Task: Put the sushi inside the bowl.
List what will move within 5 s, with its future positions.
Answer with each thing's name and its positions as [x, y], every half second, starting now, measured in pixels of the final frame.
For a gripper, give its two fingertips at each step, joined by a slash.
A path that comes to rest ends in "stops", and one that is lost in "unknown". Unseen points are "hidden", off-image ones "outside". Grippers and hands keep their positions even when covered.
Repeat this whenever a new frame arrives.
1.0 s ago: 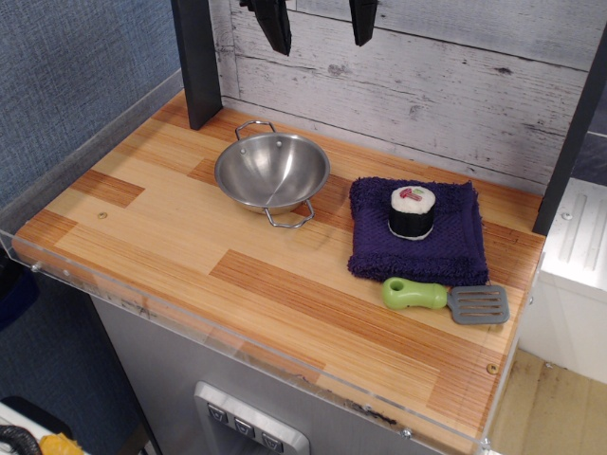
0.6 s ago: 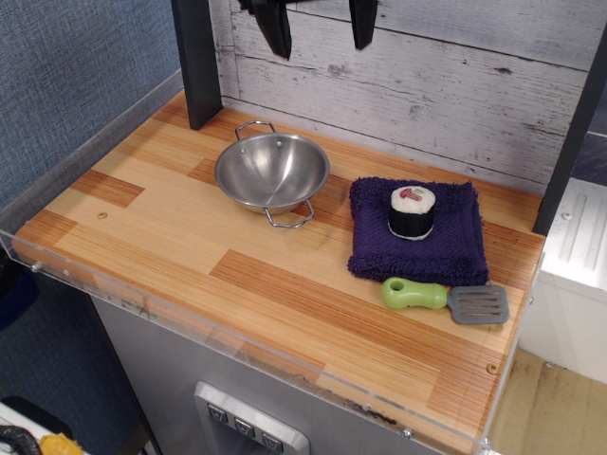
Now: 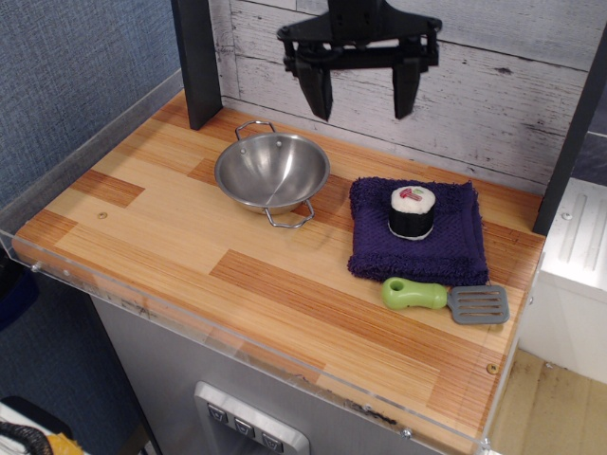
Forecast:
sushi roll: [412, 212] [413, 213] [417, 217] [401, 215] [383, 191] [368, 163] [334, 137] [282, 126] [274, 162] [265, 174] [267, 186]
folded purple towel: [417, 230] [417, 230] [414, 230] [387, 219] [377, 216] stops
black robot gripper: [323, 118]/[401, 118] [348, 176]/[423, 181] [364, 208]/[439, 215] [366, 227]/[427, 236] [353, 206]/[408, 213] [340, 179]/[391, 182] [308, 154]/[357, 155] [259, 144]/[306, 143] [252, 179]/[297, 178] [237, 190]/[295, 189] [236, 194]/[303, 194]

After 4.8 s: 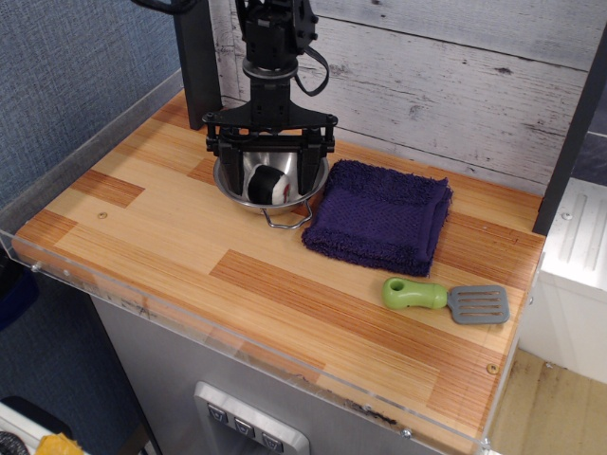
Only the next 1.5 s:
black robot gripper: [237, 194]/[303, 194] [237, 182]/[305, 180] [244, 121]/[320, 116] [250, 90]/[331, 84]

